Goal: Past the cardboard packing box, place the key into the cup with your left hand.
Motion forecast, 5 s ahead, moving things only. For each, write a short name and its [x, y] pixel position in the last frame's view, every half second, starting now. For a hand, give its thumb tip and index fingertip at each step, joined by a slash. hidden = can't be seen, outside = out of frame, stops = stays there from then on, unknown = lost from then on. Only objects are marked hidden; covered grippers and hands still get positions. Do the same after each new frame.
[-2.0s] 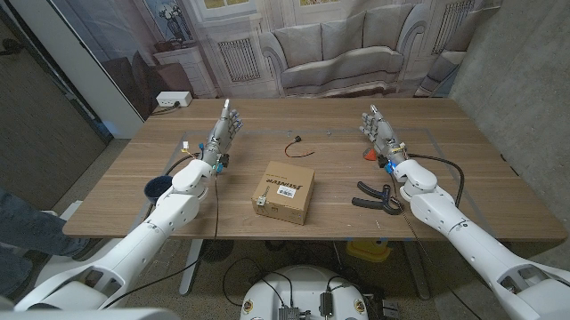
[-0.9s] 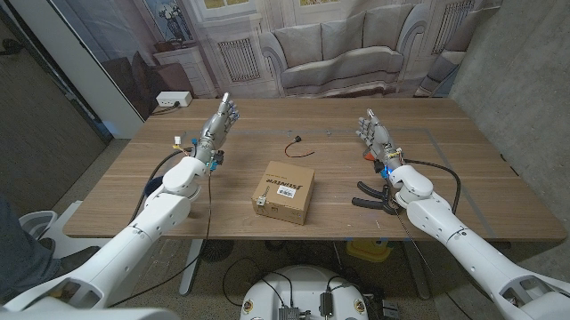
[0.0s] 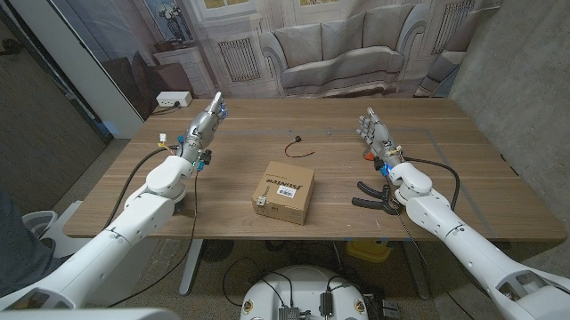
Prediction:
left robot hand: [219, 92]/[223, 101] [220, 93]/[223, 103] [219, 97]/[219, 103] [218, 106]/[216, 104] [219, 119]/[214, 108] [219, 134]/[211, 116] [222, 153]/[206, 126] [233, 173]/[210, 139] [241, 188]/[220, 154] [247, 197]/[235, 163] [247, 206]/[242, 173]
right robot hand: [369, 108]/[360, 117] [369, 107]/[360, 116] [372, 108]/[361, 117] [372, 110]/[362, 119] [375, 113]/[364, 121] [377, 116]/[367, 124] [377, 117]/[367, 124] [377, 117]/[367, 124] [377, 117]/[366, 124] [381, 114]/[368, 121] [382, 111]/[368, 117]

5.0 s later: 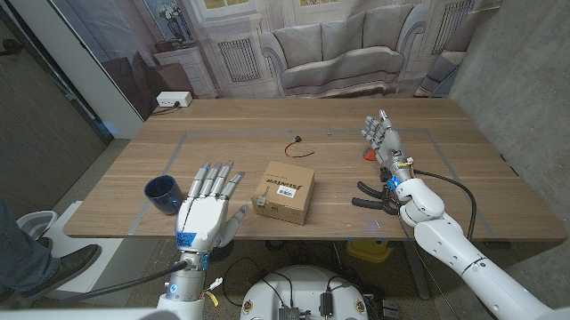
left robot hand: [247, 206]/[242, 173] [245, 214]/[251, 188] [245, 218]/[254, 198] [248, 215]/[256, 197] [252, 212]/[259, 194] [256, 211]/[263, 192] [259, 210]/[266, 195] stops

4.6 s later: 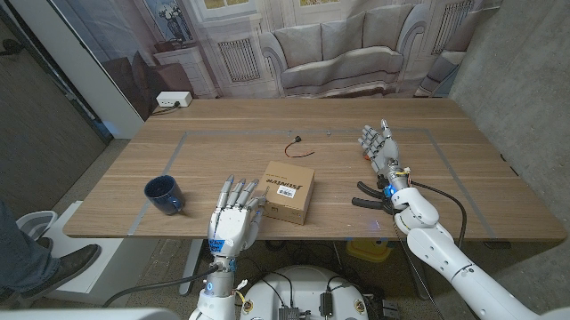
small silver key: [263, 198] [263, 198] [263, 198] [263, 198] [263, 198] [263, 196] [263, 194] [260, 193] [252, 191] [244, 189] [231, 185]
left robot hand: [261, 210]/[265, 197] [260, 208]/[264, 197] [259, 207]/[263, 197] [259, 206]/[263, 197] [261, 203]/[262, 197] [263, 199]/[261, 196] [263, 196]/[261, 194] [260, 194]/[258, 192] [252, 193]/[250, 189] [243, 191]/[242, 187] [230, 188]/[229, 184]

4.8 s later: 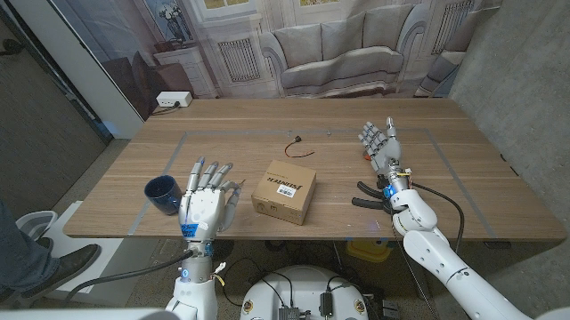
small silver key: [239, 188] [219, 182] [198, 177] [180, 176] [165, 181] [155, 185] [149, 188] [150, 188] [152, 188] [158, 189] [159, 189]
left robot hand: [238, 190]/[237, 186] [218, 185]/[217, 180] [199, 179]/[196, 175] [181, 177]/[178, 173] [167, 182]/[164, 178] [157, 186]/[154, 183] [149, 190]/[147, 187] [149, 190]/[147, 186] [151, 189]/[148, 185] [157, 191]/[155, 187] [159, 190]/[157, 186]
right robot hand: [389, 117]/[369, 123] [386, 117]/[365, 123] [382, 116]/[362, 123] [378, 115]/[358, 122] [374, 116]/[355, 123] [372, 116]/[352, 124] stops

